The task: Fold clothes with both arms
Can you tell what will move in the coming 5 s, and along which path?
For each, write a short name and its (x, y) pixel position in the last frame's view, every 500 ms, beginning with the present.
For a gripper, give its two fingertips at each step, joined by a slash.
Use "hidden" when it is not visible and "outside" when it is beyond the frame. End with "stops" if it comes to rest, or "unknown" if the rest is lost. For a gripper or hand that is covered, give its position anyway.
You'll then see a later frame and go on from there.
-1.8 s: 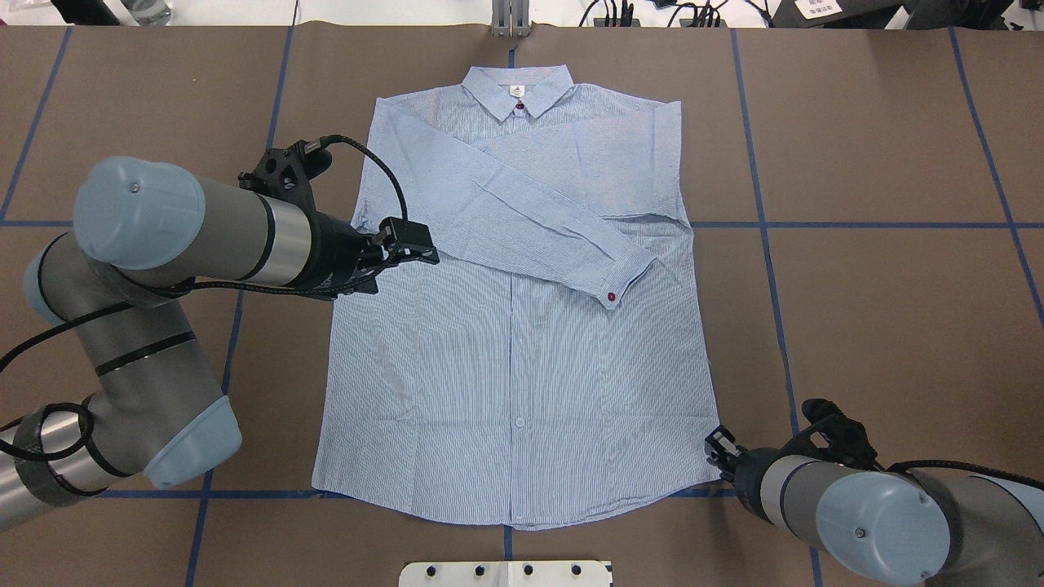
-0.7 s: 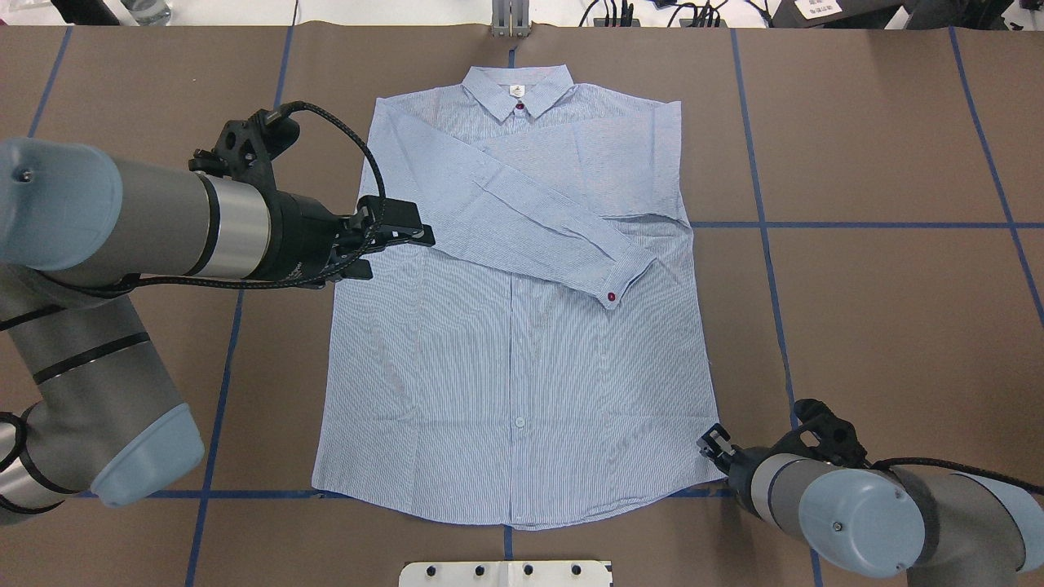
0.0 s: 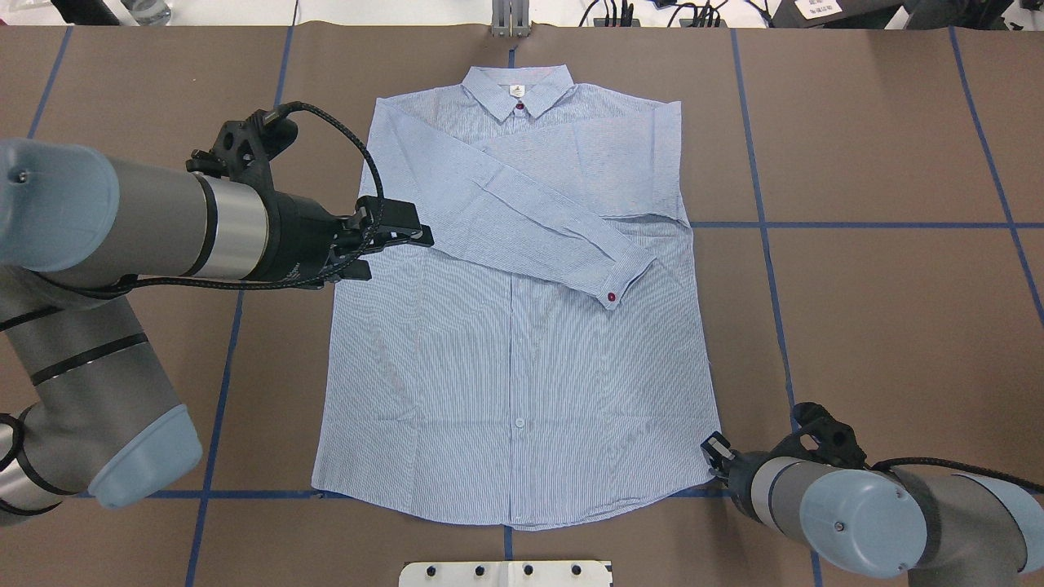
robot's left gripper: (372, 269)/(429, 239) (360, 275)/(415, 244) (326, 374)/(381, 345) (316, 465)/(369, 441) (304, 484)/(356, 461) (297, 484)/(346, 463) (299, 488)/(343, 470) (302, 488)/(341, 472) (307, 485)/(338, 473) (319, 475)/(322, 474) (320, 481)/(322, 481)

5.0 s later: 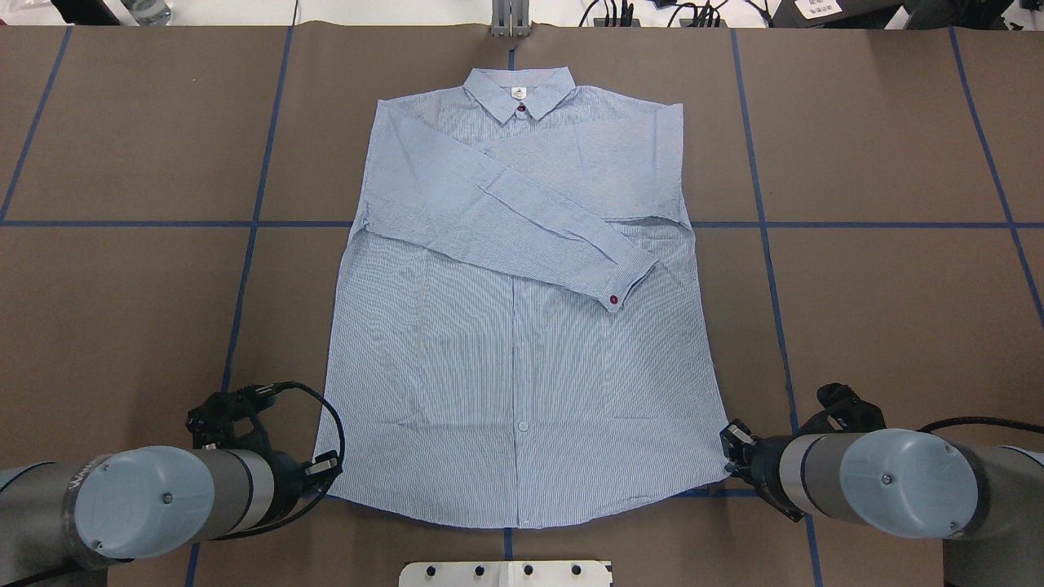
light blue striped shirt: (522, 308) (522, 324) (522, 317) (519, 296) (516, 272) (514, 252) (516, 240) (516, 228) (514, 213) (511, 201) (511, 196)
robot's left gripper: (320, 480)/(321, 479) (332, 515)/(333, 515) (334, 477)/(335, 476) (319, 414)/(320, 413) (285, 393)/(286, 392) (287, 369)/(288, 368) (313, 293)/(314, 292) (316, 220)/(317, 220) (326, 161)/(327, 161) (324, 126)/(325, 125) (341, 115)/(341, 114)
robot's right gripper: (731, 466)/(731, 467) (733, 464)/(733, 465) (734, 424)/(735, 425) (748, 369)/(748, 370) (765, 342)/(765, 343) (750, 321)/(750, 323) (732, 281)/(732, 283) (722, 226)/(722, 227) (710, 158)/(711, 159) (691, 111)/(692, 112) (680, 106)/(680, 107)

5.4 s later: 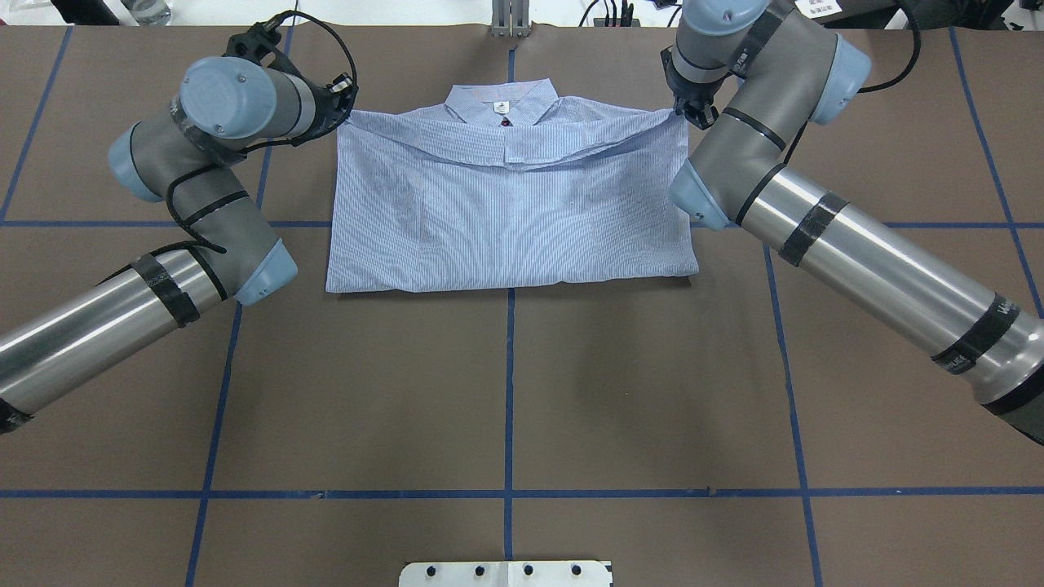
light blue striped shirt: (511, 194) (511, 194) (511, 194) (511, 194) (511, 194) (511, 194) (511, 194) (517, 212) (547, 272) (593, 361) (610, 395)
robot's left gripper: (342, 115)/(343, 114) (335, 117)/(348, 107) (327, 105)/(359, 77) (324, 106)/(356, 77) (319, 108)/(352, 80) (307, 117)/(339, 89) (292, 125)/(324, 98) (290, 122)/(321, 96) (331, 143)/(363, 117) (355, 195)/(390, 169) (372, 289)/(409, 259)
robot's right gripper: (680, 110)/(680, 111) (674, 111)/(677, 116) (659, 92)/(677, 127) (666, 187)/(694, 237) (673, 244)/(704, 292) (670, 254)/(693, 290) (676, 251)/(684, 263) (681, 265)/(681, 266) (688, 427)/(689, 427) (713, 573)/(714, 574) (700, 557)/outside

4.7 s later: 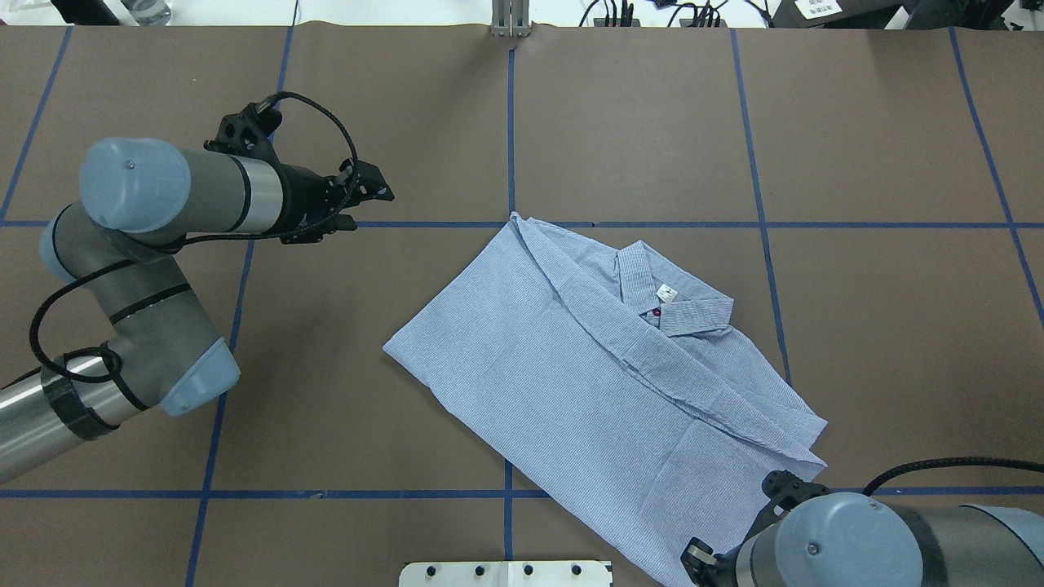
light blue striped shirt: (610, 395) (610, 395) (610, 395) (610, 395) (610, 394) (594, 379) (559, 346) (540, 319) (527, 298) stops
robot's left gripper: (356, 226)/(391, 199) (381, 325)/(419, 295) (387, 360)/(422, 335) (395, 366)/(425, 345) (404, 359)/(417, 350) (398, 314)/(399, 313) (405, 193)/(405, 193) (435, 127)/(435, 127) (416, 134)/(445, 118) (352, 176)/(399, 151) (326, 190)/(373, 164)
robot's right gripper: outside (696, 502)/(747, 552) (679, 376)/(729, 437) (675, 353)/(724, 412) (675, 352)/(724, 411) (675, 352)/(723, 411) (672, 344)/(720, 403) (662, 337)/(710, 397) (623, 334)/(671, 391) (583, 408)/(648, 438) (575, 444)/(641, 438)

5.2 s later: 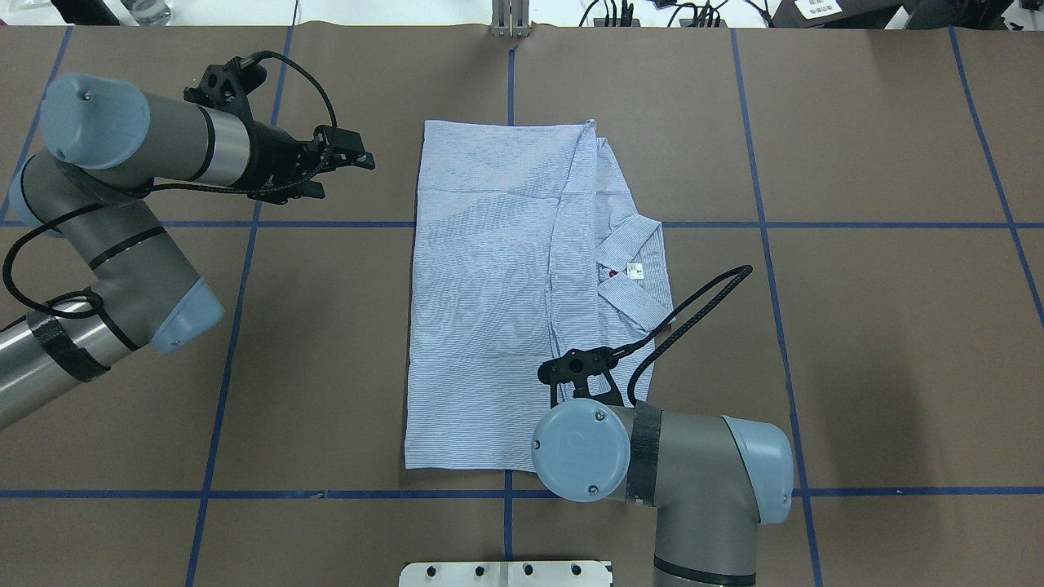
robot's right gripper: (577, 451)/(641, 435) (590, 456)/(650, 433) (581, 451)/(640, 427) (586, 441)/(644, 416) (603, 413)/(660, 386) (649, 391)/(706, 363) (662, 377)/(722, 352) (627, 356)/(687, 333) (600, 336)/(656, 314) (624, 296)/(679, 274) (673, 276)/(732, 255)

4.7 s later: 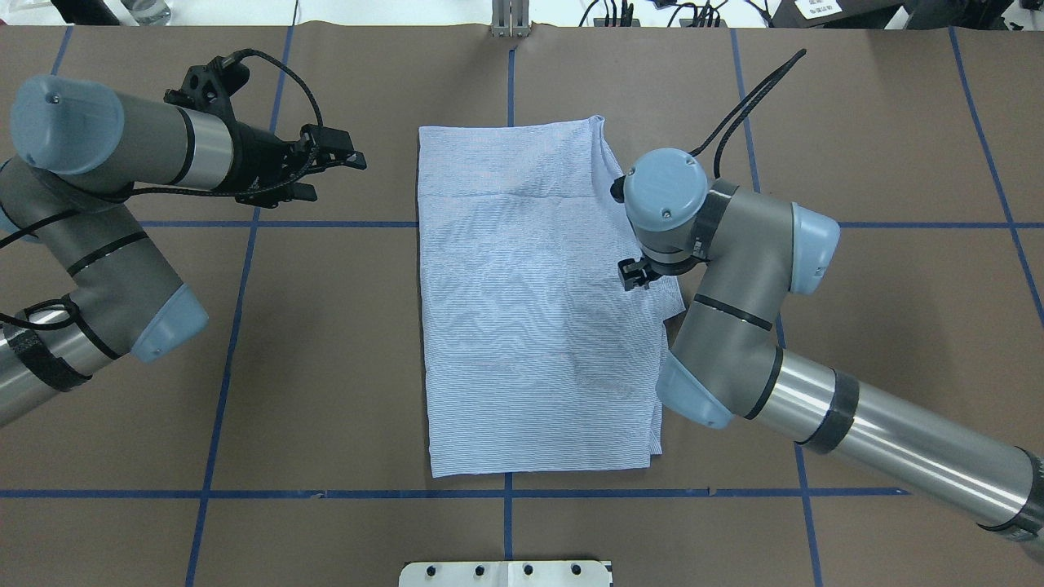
robot's left gripper: (317, 192)/(363, 164) (317, 191)/(362, 163) (315, 189)/(360, 159) (313, 186)/(358, 158) (310, 177)/(355, 147) (308, 172)/(353, 142) (309, 170)/(354, 140) (309, 169)/(353, 139) (308, 169)/(352, 139) stops
robot's right gripper: (647, 284)/(703, 261) (674, 276)/(734, 257) (642, 283)/(707, 294) (621, 296)/(668, 342) (620, 348)/(654, 407) (624, 384)/(657, 438) (637, 379)/(666, 431) (630, 411)/(660, 463) (630, 424)/(658, 471) (634, 416)/(660, 459) (638, 419)/(659, 453)

